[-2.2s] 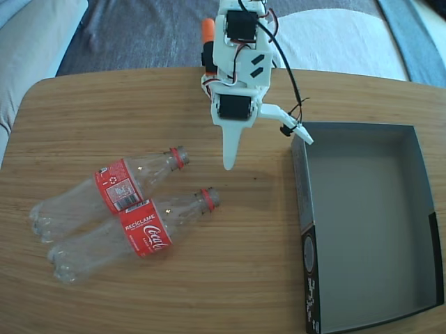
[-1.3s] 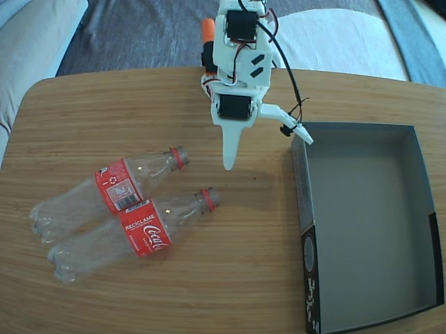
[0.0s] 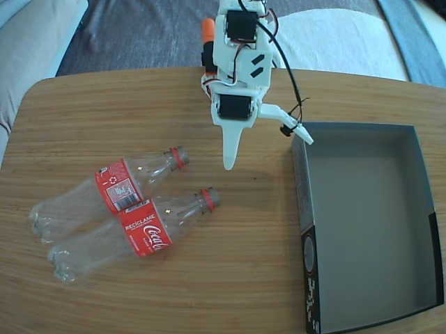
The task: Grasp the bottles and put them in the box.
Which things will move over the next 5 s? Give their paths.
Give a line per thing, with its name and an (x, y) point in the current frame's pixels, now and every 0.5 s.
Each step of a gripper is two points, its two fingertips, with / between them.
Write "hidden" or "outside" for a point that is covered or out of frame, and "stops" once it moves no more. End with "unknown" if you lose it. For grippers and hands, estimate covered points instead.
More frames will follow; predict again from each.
gripper: (230, 163)/(230, 167) (237, 163)/(237, 167) (238, 159)/(239, 162) (239, 155)/(240, 156) (240, 153)/(241, 154) (240, 169)/(242, 173) (235, 157)/(243, 161) (222, 161)/(233, 170) (201, 146)/(226, 178) (209, 153)/(247, 198) (190, 151)/(217, 200)

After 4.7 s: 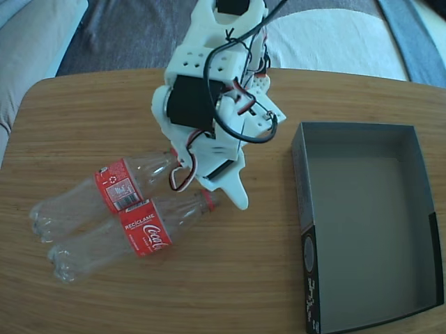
clear Coca-Cola bottle: (130, 235) (130, 235) (130, 235) (130, 235) (130, 235) (130, 235) (130, 235) (130, 235) (130, 235) (129, 234) (123, 223)
clear Coca-Cola bottle: (106, 193) (106, 193) (106, 193) (106, 193) (106, 193) (106, 193) (106, 193) (106, 193) (106, 193) (106, 192) (102, 174)
gripper: (206, 158)/(241, 205) (191, 146)/(216, 195) (206, 158)/(232, 208) (209, 171)/(230, 221) (206, 173)/(224, 223) (204, 183)/(221, 232) (204, 181)/(220, 230) (200, 186)/(217, 235) (200, 187)/(222, 233) (193, 187)/(207, 223) (192, 187)/(199, 202)

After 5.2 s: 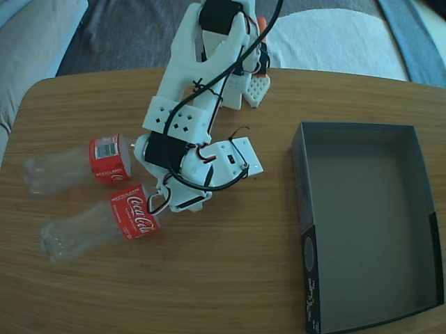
clear Coca-Cola bottle: (120, 217) (118, 219) (108, 221) (105, 198) (131, 211) (225, 243) (348, 230) (380, 209) (368, 217) (366, 221) (360, 223)
clear Coca-Cola bottle: (99, 162) (98, 149) (98, 154) (101, 185) (105, 224) (109, 245) (110, 251) (107, 231) (103, 199) (101, 180) (102, 188)
gripper: (191, 186)/(196, 201) (190, 189)/(195, 201) (186, 194)/(190, 208) (195, 166)/(200, 180) (236, 165)/(246, 178) (294, 158)/(309, 167) (345, 134)/(362, 137) (348, 123)/(363, 125) (348, 131)/(362, 133) (343, 139)/(357, 140) (337, 142)/(350, 144)

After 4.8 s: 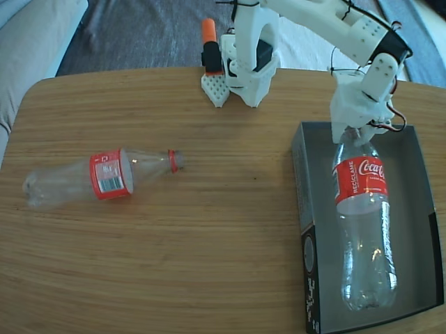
clear Coca-Cola bottle: (364, 223) (350, 225) (346, 229) (347, 232) (357, 235) (365, 236) (349, 235) stops
clear Coca-Cola bottle: (100, 177) (104, 212) (105, 221) (103, 199) (101, 187) (103, 200) (104, 211) (103, 203) (102, 199) (104, 209) (104, 208)
gripper: (337, 142)/(350, 143) (328, 142)/(341, 144) (327, 147)/(340, 150) (332, 151)/(345, 153) (331, 150)/(362, 155) (328, 171)/(363, 182) (285, 173)/(322, 197) (202, 163)/(218, 200) (191, 156)/(199, 195) (190, 157)/(203, 217) (191, 164)/(203, 224)

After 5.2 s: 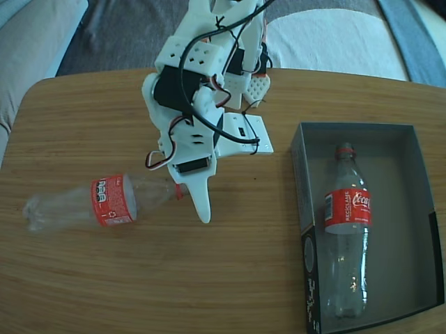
clear Coca-Cola bottle: (103, 202) (102, 196) (102, 190) (102, 196) (103, 202) (102, 194) (99, 192) (96, 192) (91, 197) (81, 221) (111, 273)
gripper: (193, 162)/(206, 221) (180, 157)/(184, 215) (183, 146)/(190, 202) (177, 154)/(188, 209) (175, 163)/(188, 219) (179, 166)/(194, 221) (169, 166)/(179, 222) (166, 174)/(169, 194) (166, 175)/(168, 188) (162, 195)/(166, 209) (206, 211)/(217, 225)

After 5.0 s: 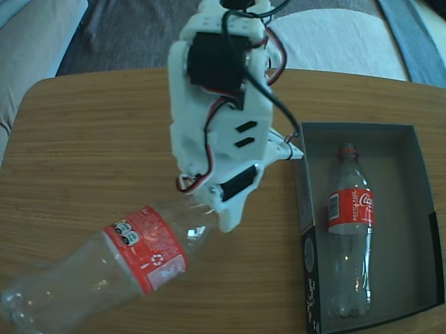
clear Coca-Cola bottle: (111, 273) (305, 272) (438, 205) (442, 175) (436, 205) (402, 227) (397, 231) (421, 222) (427, 229) (422, 240) (412, 240)
gripper: (206, 211)/(217, 225) (320, 192)/(341, 198) (396, 146)/(413, 144) (416, 120)/(429, 117) (402, 135)/(416, 133) (365, 153)/(378, 154) (372, 153)/(386, 154) (395, 144)/(409, 142) (399, 156)/(413, 154) (401, 167)/(414, 166) (385, 164)/(398, 164)

